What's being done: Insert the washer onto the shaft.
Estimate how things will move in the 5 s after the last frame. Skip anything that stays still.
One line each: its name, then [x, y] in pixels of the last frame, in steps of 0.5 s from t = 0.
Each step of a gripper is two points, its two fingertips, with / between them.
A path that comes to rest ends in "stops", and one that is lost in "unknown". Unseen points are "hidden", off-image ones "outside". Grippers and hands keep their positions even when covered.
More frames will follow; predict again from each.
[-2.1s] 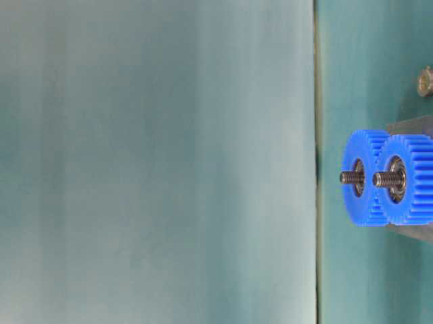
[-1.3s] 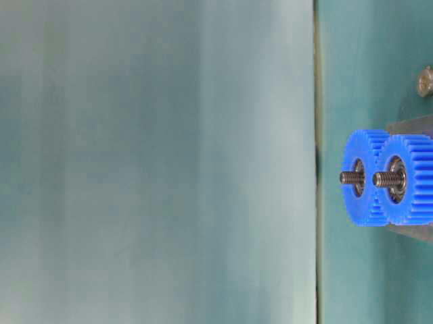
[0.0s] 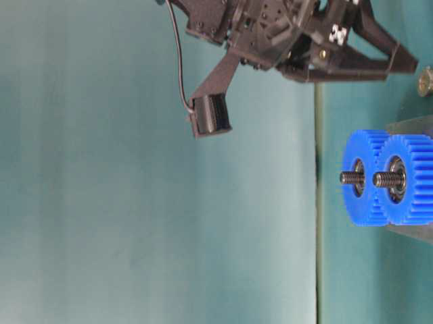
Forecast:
metal washer: [426, 82] [426, 82] [426, 82] [427, 82] [396, 97] [348, 137] [336, 178] [339, 177] [341, 176] [342, 177] [354, 178]
robot's right gripper: [408, 70]/[376, 78] [423, 87]/[390, 92] outside/[403, 90] outside/[417, 88] [402, 98]/[388, 99] [334, 146]/[324, 144] [335, 187]/[325, 183] [338, 184]/[328, 180] [340, 183]/[330, 180] [339, 186]/[329, 182] [356, 186]/[332, 177]

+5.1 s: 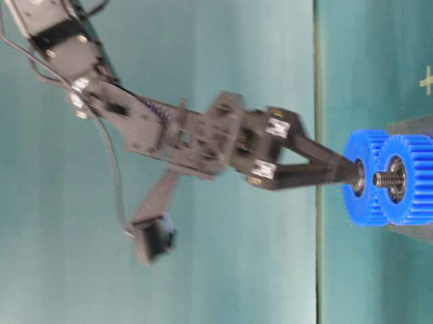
metal washer: hidden hidden hidden hidden hidden hidden [415, 63] [394, 112] [366, 176] [376, 180] [383, 180]
robot's right gripper: [355, 185]/[331, 176] [337, 101]/[314, 107] [423, 74]/[388, 82] outside outside outside outside [360, 128]/[347, 130] [365, 182]/[350, 181] [376, 184]/[361, 184] [383, 184]/[367, 183]

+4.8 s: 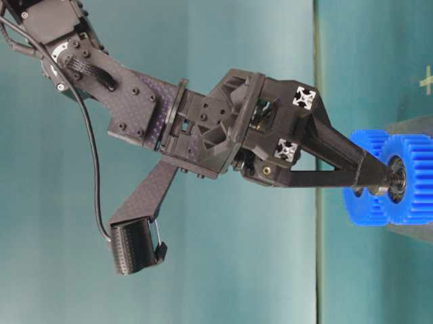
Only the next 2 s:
metal washer: [380, 180] [389, 180] [397, 180] stops
robot's right gripper: [380, 185]/[365, 184] [387, 182]/[371, 182] [388, 181]/[353, 179] [317, 126]/[295, 132] [263, 80]/[252, 88]

